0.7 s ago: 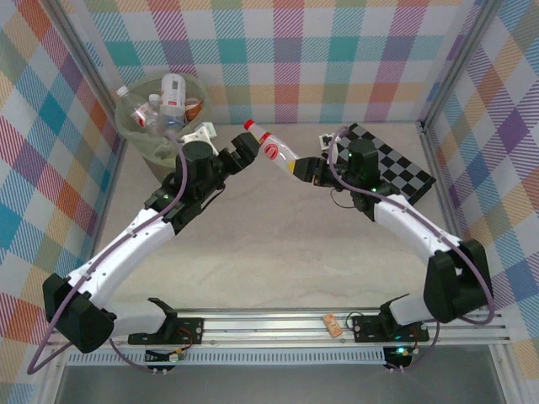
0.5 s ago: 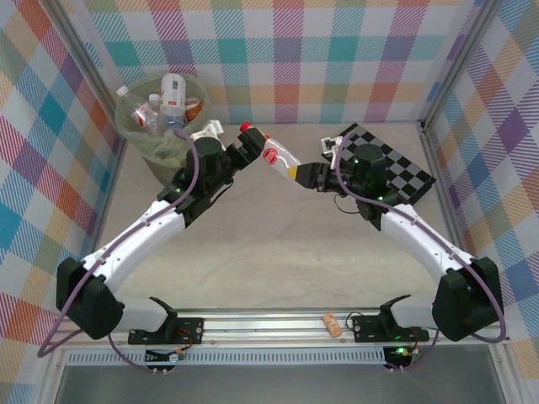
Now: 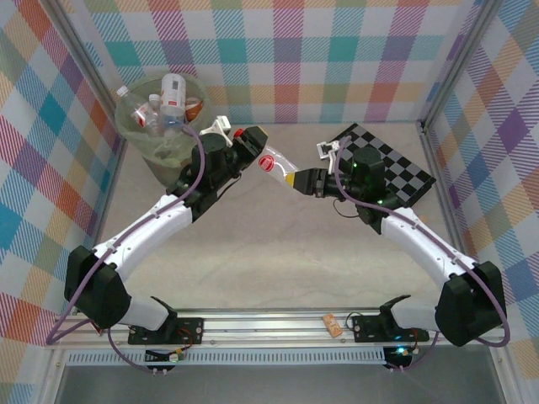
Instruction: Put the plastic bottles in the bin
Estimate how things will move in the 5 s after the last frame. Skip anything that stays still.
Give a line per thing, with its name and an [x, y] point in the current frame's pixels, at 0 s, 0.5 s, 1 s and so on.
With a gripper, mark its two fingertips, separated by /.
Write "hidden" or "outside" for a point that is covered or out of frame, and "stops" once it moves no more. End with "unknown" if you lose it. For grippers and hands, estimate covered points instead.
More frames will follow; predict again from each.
clear bottle with red cap: [269, 160] [265, 155] [244, 125] [177, 87] [135, 67] [130, 67] [138, 83] [146, 92] [146, 94] stops
robot's left gripper: [256, 141]/[264, 132] [254, 137]/[261, 130] [237, 112]/[244, 106] [152, 60]/[163, 52] [93, 48]/[101, 39] [97, 39]/[106, 30] [117, 58]/[130, 53] [132, 68]/[145, 66] [135, 78]/[149, 75] [131, 81]/[157, 76] [99, 73]/[120, 57]
robot's right gripper: [288, 178]/[294, 178] [283, 178]/[293, 178] [300, 168]/[320, 166] [316, 190]/[339, 188] [315, 197]/[338, 194] [317, 204]/[339, 201] [314, 207]/[335, 203] [314, 208]/[335, 203] [314, 209]/[335, 205] [312, 209]/[332, 205] [311, 210]/[330, 205]

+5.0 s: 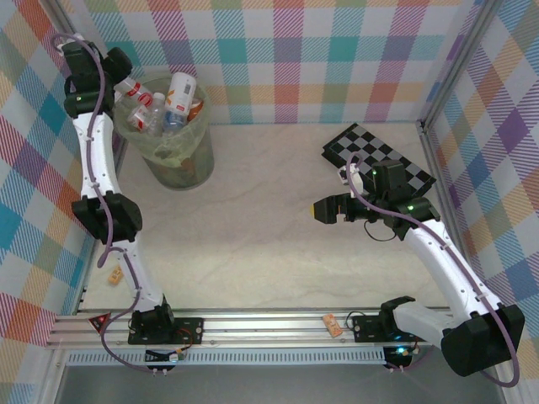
robot's left gripper: [99, 73]/[119, 57] [102, 72]/[111, 65] [110, 84]/[118, 77] [112, 88]/[119, 81] [106, 91]/[125, 76] [108, 101]/[141, 86] [160, 192]/[192, 186] [170, 204]/[200, 201] [161, 200]/[189, 194] [165, 202]/[193, 197] [166, 202]/[194, 197]
robot's right gripper: [311, 210]/[330, 205] [311, 211]/[329, 207] [310, 212]/[329, 207] [309, 213]/[328, 208] [309, 210]/[328, 205] [320, 199]/[346, 196] [339, 206]/[369, 204] [346, 209]/[374, 207] [344, 196]/[373, 191] [357, 196]/[385, 196] [357, 195]/[385, 195]

